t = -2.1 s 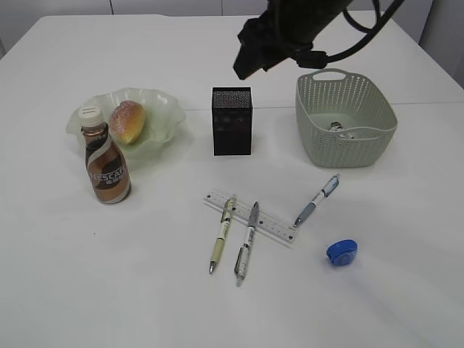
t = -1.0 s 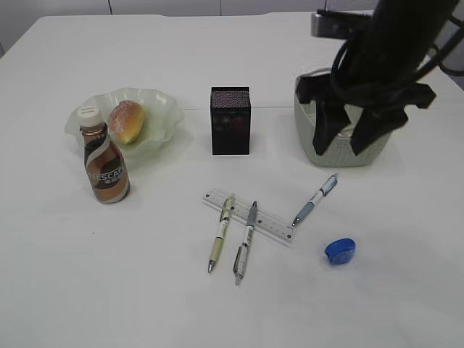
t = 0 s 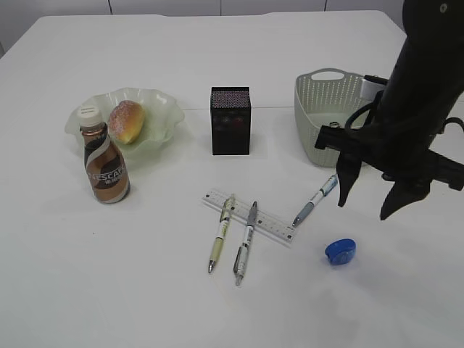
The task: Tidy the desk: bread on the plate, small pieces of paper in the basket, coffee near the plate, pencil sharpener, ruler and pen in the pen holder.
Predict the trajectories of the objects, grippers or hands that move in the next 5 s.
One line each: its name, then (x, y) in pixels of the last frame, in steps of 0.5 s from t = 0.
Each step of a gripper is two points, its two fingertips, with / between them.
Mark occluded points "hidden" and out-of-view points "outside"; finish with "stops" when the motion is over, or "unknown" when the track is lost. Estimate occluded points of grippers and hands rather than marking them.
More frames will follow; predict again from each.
robot's right gripper: (343, 207)/(382, 218) (334, 216)/(366, 237) (329, 231)/(357, 253) (324, 227)/(349, 249) (335, 234)/(362, 256) (330, 235)/(356, 257) (326, 242)/(350, 264) (326, 244)/(351, 266) (325, 240)/(350, 261) (331, 247)/(356, 269) (330, 251)/(356, 272)

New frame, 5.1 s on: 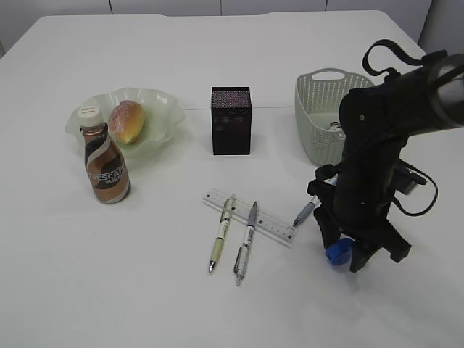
blue pencil sharpener: (341, 252) (340, 251) (336, 242) (343, 236) (352, 231) (336, 198) (296, 131) hidden hidden (238, 61) (233, 68)
robot's right gripper: (330, 251)/(355, 273) (334, 253)/(349, 265) (333, 251)/(345, 260) (336, 223)/(351, 225) (349, 231)/(363, 228) (329, 212)/(341, 208) (286, 137)/(297, 134) (259, 61)/(269, 58) (247, 54)/(257, 51) (224, 75)/(234, 72) (222, 77)/(232, 73)

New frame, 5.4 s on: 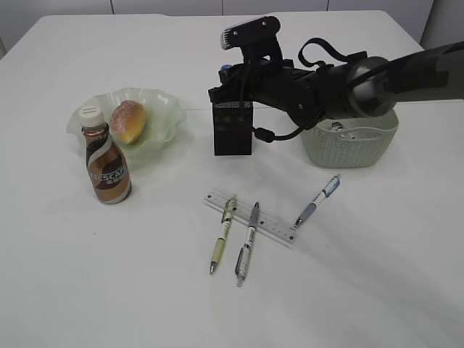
robot's right gripper: (222, 76)/(232, 72) (222, 77)/(232, 73) (223, 83)/(234, 79) (216, 80)/(238, 71) (236, 83)/(261, 75) (269, 142)/(293, 135) (268, 183)/(285, 170) (235, 190)/(247, 172) (220, 175)/(242, 154) (228, 211)/(244, 186) (233, 220)/(246, 194)

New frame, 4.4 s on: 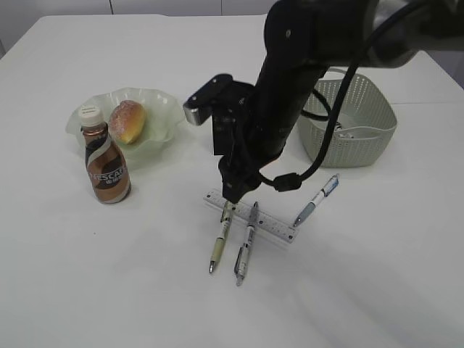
clear plastic ruler: (250, 217) (250, 217) (250, 217) (250, 217) (250, 217) (250, 217) (250, 217) (251, 217) (253, 214) (251, 200) (251, 162)
robot's right gripper: (225, 195)/(243, 171) (233, 221)/(246, 195) (229, 210)/(242, 184) (226, 207)/(242, 183) (226, 212)/(243, 188) (230, 222)/(246, 197) (233, 224)/(248, 199) (235, 225)/(250, 201) (239, 219)/(247, 205) (238, 208)/(246, 195) (233, 202)/(245, 192)

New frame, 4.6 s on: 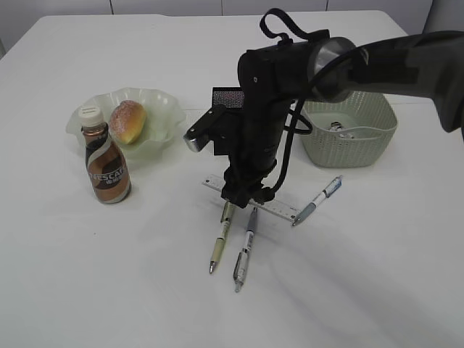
clear plastic ruler: (251, 199) (251, 157) (250, 115) (237, 67) (225, 46) (233, 32) (233, 31) (236, 45) (236, 54) (234, 62) (232, 70)
robot's right gripper: (237, 205)/(245, 192) (234, 200)/(246, 190) (236, 158)/(253, 151) (224, 67)/(242, 62) (211, 38)/(229, 31) (212, 23)/(229, 17) (224, 27)/(242, 22) (226, 38)/(243, 34) (223, 47)/(240, 43) (220, 54)/(236, 51) (220, 66)/(236, 62)

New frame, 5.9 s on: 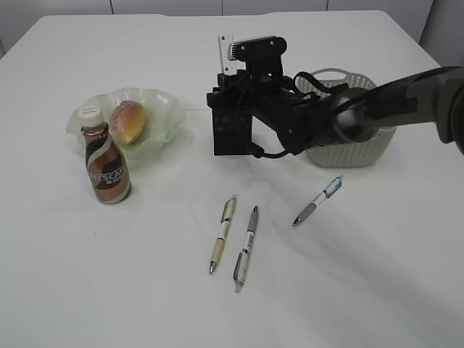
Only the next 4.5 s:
clear plastic ruler: (231, 85) (230, 96) (229, 108) stops
robot's left gripper: outside outside outside outside outside outside outside outside (112, 154)/(124, 162) (193, 135)/(208, 141)
robot's right gripper: (219, 81)/(236, 77) (217, 73)/(238, 69) (225, 59)/(247, 56) (235, 78)/(260, 79) (240, 112)/(268, 119) (269, 142)/(297, 148) (287, 168)/(315, 165) (308, 125)/(334, 126) (440, 115)/outside (439, 150)/outside

